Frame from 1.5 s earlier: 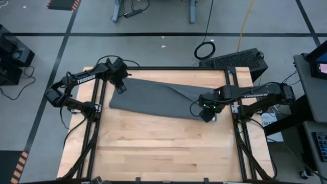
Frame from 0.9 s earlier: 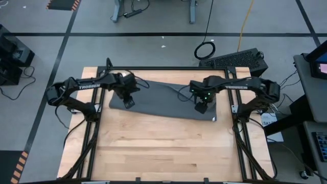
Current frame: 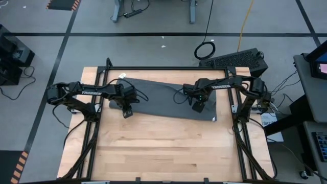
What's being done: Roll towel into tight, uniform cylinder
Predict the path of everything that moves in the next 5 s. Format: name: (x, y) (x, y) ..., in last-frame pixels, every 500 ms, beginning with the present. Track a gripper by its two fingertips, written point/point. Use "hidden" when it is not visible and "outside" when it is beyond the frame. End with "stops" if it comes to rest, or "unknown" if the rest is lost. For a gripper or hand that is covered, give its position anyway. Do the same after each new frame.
gray towel: (165, 99) (165, 99) (165, 99) (165, 99) (165, 99) (165, 99) (167, 100) (173, 99) stops
robot's left gripper: (129, 107)/(130, 110) (129, 108)/(130, 111) (131, 106)/(132, 109) (135, 106)/(136, 109) (135, 109)/(136, 111) (135, 105)/(135, 105) (139, 102)/(139, 102) (145, 96)/(145, 96) (144, 109)/(144, 109) (142, 122)/(142, 122) (141, 127)/(141, 127)
robot's right gripper: (202, 104)/(205, 98) (206, 98)/(209, 92) (211, 86)/(215, 80) (204, 93)/(209, 88) (201, 109)/(201, 109) (200, 113)/(200, 113) (202, 126)/(202, 126) (190, 138)/(190, 138) (204, 120)/(204, 120) (209, 116)/(209, 116) (207, 130)/(207, 130)

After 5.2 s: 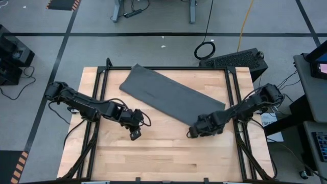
gray towel: (173, 99) (172, 101) (172, 102) (162, 109) (162, 109) (162, 109) (157, 111) (154, 112) stops
robot's left gripper: (140, 129)/(140, 129) (136, 137)/(136, 137) (134, 140)/(134, 141) (134, 139)/(134, 139) (135, 137)/(135, 137) (136, 133)/(136, 133) (137, 129)/(137, 129) (137, 126)/(137, 126) (140, 136)/(141, 137) (137, 141)/(138, 143) (134, 151)/(133, 154)
robot's right gripper: (201, 135)/(201, 135) (209, 124)/(209, 124) (205, 140)/(205, 140) (175, 154)/(175, 154) (189, 135)/(189, 135) (181, 139)/(181, 139) (168, 142)/(168, 142) (164, 142)/(164, 142) (168, 139)/(168, 139) (167, 160)/(168, 156) (162, 170)/(163, 157)

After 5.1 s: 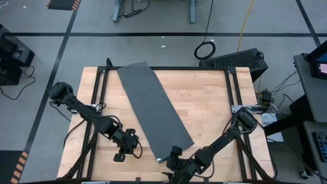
robot's left gripper: (133, 151)/(132, 154) (132, 151)/(131, 154) (142, 151)/(140, 154) (150, 158)/(148, 161) (155, 158)/(151, 163) (158, 157)/(155, 160) (157, 160)/(157, 160) (159, 163)/(158, 163) (158, 160)/(158, 160) (162, 160)/(162, 160) (164, 160)/(164, 160)
robot's right gripper: (161, 172)/(163, 160) (158, 165)/(160, 157) (160, 162)/(160, 159) (160, 162)/(160, 161) (160, 162)/(160, 162) (159, 163)/(159, 163) (160, 162)/(160, 162) (164, 180)/(167, 172) (163, 173)/(166, 165) (164, 170)/(168, 161) (163, 166)/(166, 160)

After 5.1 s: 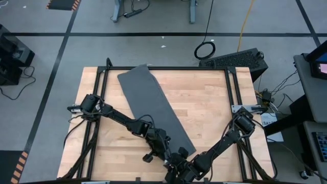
gray towel: (156, 117) (157, 117) (160, 118) (163, 119) (166, 120) (166, 121) (167, 122) (167, 123) (165, 125) (165, 127) (167, 134)
robot's left gripper: (164, 160)/(164, 160) (163, 155)/(162, 156) (141, 114)/(139, 117) (121, 90)/(120, 94) (120, 91)/(117, 97) (116, 94)/(114, 99) (117, 91)/(115, 97) (121, 93)/(119, 99) (117, 98)/(117, 98) (109, 107)/(109, 107) (114, 111)/(114, 111)
robot's right gripper: (164, 165)/(166, 160) (166, 164)/(166, 164) (176, 167)/(176, 167) (185, 167)/(185, 167) (190, 167)/(190, 167) (190, 167)/(190, 167) (190, 169)/(190, 169) (191, 170)/(191, 170) (192, 170)/(192, 170) (206, 168)/(206, 168) (214, 178)/(214, 178)

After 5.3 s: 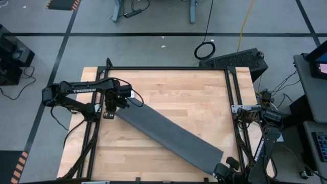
gray towel: (168, 138) (165, 142) (163, 147) (162, 149) (163, 149) (165, 150) stops
robot's left gripper: (112, 112)/(112, 112) (114, 109)/(114, 109) (114, 110)/(114, 110) (124, 110)/(124, 110) (127, 108)/(127, 108) (130, 105)/(129, 107) (128, 103)/(128, 105) (128, 102)/(128, 104) (127, 101)/(127, 105) (125, 107)/(125, 110) (129, 107)/(129, 108)
robot's right gripper: (217, 177)/(217, 177) (215, 182)/(215, 182) (210, 182)/(210, 182) outside outside outside/(217, 182) outside/(220, 183) outside/(223, 180) (194, 183)/(196, 180) (178, 172)/(179, 171) (169, 165)/(170, 164)

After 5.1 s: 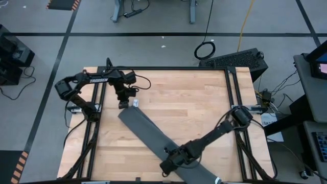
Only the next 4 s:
gray towel: (167, 150) (167, 148) (167, 147) (168, 143) (169, 143) (169, 143) (169, 142) (169, 141) (171, 139)
robot's left gripper: (127, 108)/(127, 108) (124, 104)/(124, 104) (130, 100)/(130, 100) (138, 93)/(138, 94) (134, 84)/(136, 89) (136, 91)/(137, 95) (137, 96)/(137, 96) (138, 94)/(138, 94) (142, 90)/(142, 90)
robot's right gripper: (168, 162)/(169, 162) (162, 151)/(162, 151) (167, 160)/(167, 160) (170, 164)/(170, 164) (168, 166)/(168, 166) (168, 166)/(168, 166) (173, 159)/(173, 159) (167, 141)/(167, 141) (160, 142)/(160, 142)

